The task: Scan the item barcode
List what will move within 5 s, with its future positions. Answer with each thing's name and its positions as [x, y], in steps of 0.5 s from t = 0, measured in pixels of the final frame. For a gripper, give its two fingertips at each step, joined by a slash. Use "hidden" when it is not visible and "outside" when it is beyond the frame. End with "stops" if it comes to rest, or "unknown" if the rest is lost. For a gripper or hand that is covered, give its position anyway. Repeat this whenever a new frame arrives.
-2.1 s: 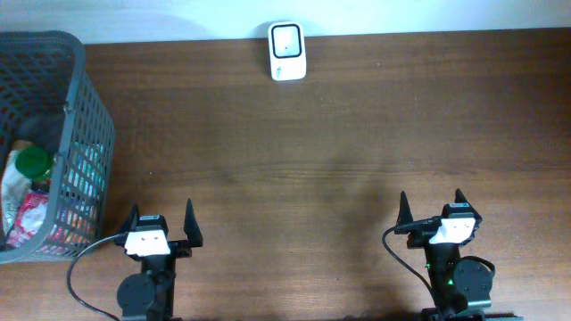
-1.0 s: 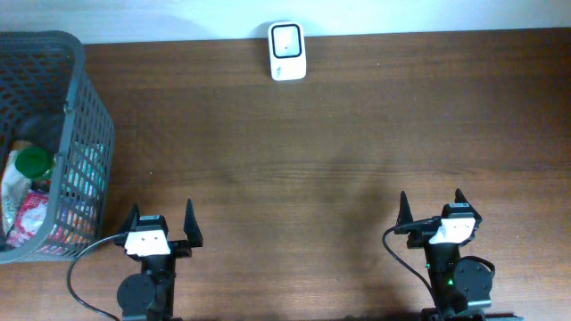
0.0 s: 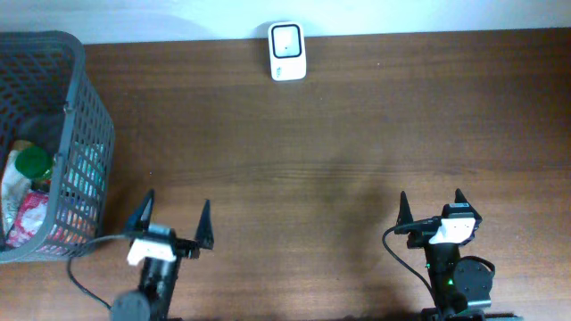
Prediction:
red and purple packet: [37, 220] [37, 220] [38, 219] [39, 216] [31, 182] [111, 105] [276, 143] [277, 153] stops
robot's left gripper: [152, 191]/[203, 201] [70, 108]/[150, 119] outside [31, 218]/[54, 189] [0, 183]/[1, 183] [183, 44]/[183, 44] [273, 144]/[291, 146] [175, 58]/[232, 51] outside/[20, 58] outside/[32, 158] outside/[34, 203]

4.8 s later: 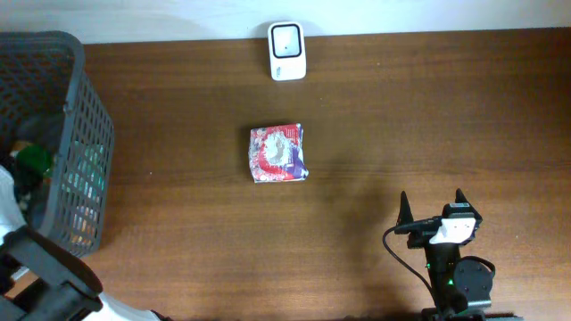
white tube with gold cap: [15, 187] [15, 187] hidden [201, 80] [212, 100] [232, 132] [244, 152] stops
jar with green lid: [35, 164] [35, 164] [35, 164] [35, 164] [35, 164] [35, 164] [35, 164] [36, 164] [29, 159] [87, 143] [261, 128]
robot's left gripper: outside/[20, 190] outside/[33, 204] outside [96, 74]/[96, 74] [232, 164]/[232, 164] [201, 131]/[247, 122] outside [29, 189]/[63, 158] [22, 180]/[48, 160] outside [283, 71]/[314, 73]

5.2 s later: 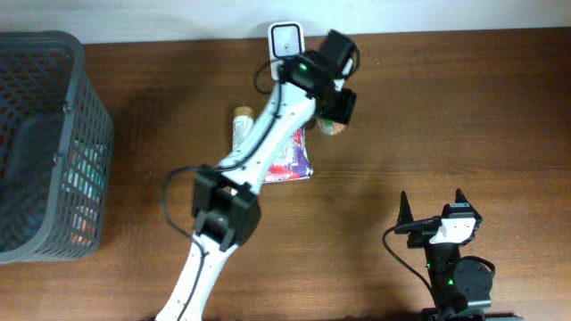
teal wipes packet: [84, 164] [84, 164] [84, 164] [84, 164] [84, 164] [84, 164] [106, 67] hidden [214, 143] stops
robot's left gripper: [320, 106]/[347, 113] [182, 13]/[242, 8] outside [17, 182]/[57, 157] [49, 191]/[84, 173] [72, 180]/[72, 180] [66, 68]/[66, 68] [204, 142]/[204, 142] [197, 149]/[231, 124] outside [4, 189]/[44, 157]

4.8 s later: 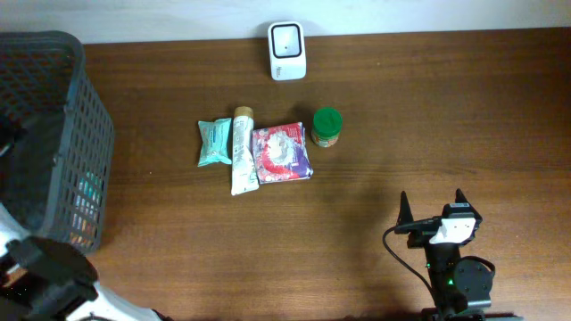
small green tissue pack: [86, 190] [86, 190] [83, 192] [33, 156] [13, 96] [83, 65] hidden [202, 242] [202, 242] [202, 242] [213, 179]
robot's left gripper: outside/[15, 139] [19, 201]/[61, 176] [54, 204]/[86, 181] [54, 180]/[54, 179] outside [73, 66]/[74, 66] [196, 135]/[197, 135] [186, 139]/[230, 130] [158, 161]/[209, 158] [196, 236]/[238, 238] [200, 235]/[232, 236]

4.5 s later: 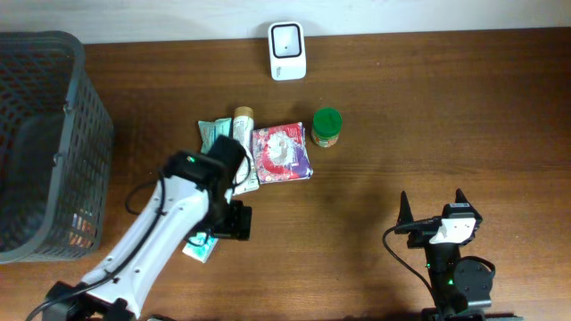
small green tissue pack: [202, 242] [213, 179] [225, 117] [228, 104] [226, 125] stops
small orange tissue pack: [80, 228] [80, 228] [80, 228] [80, 228] [80, 228] [80, 228] [80, 228] [82, 230] [43, 189] [21, 98] [144, 104]
robot's left gripper: [196, 236]/[238, 238] [200, 235]/[232, 236] [223, 185]/[226, 185] [207, 123]/[246, 117] outside/[38, 42] outside/[8, 125] [28, 218]/[69, 186] [61, 245]/[93, 217] [77, 228]/[77, 228] outside [191, 89]/[191, 89]

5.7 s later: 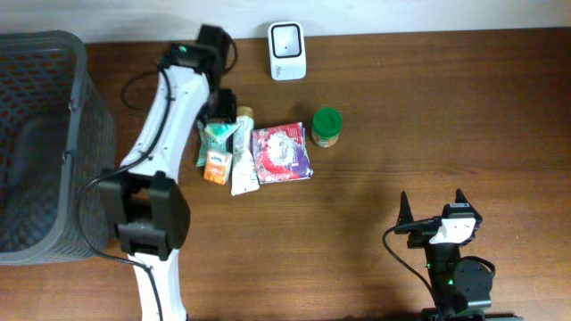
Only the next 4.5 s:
small orange tissue pack: [217, 167] [217, 177] stops
robot's left gripper: [187, 120]/[222, 120] [83, 71]/[142, 53] [118, 172]/[118, 172] [65, 197]/[65, 197] [61, 127]/[113, 106] [55, 99]/[107, 75] [44, 114]/[99, 88] stops
robot's right gripper: [406, 193]/[454, 191] [406, 193]/[454, 191] [406, 193]/[454, 191] [406, 193]/[454, 191] [406, 193]/[454, 191] [406, 193]/[454, 191] [403, 189]/[452, 183] [407, 205]/[469, 176] [356, 128]/[390, 112] [376, 84]/[419, 86]

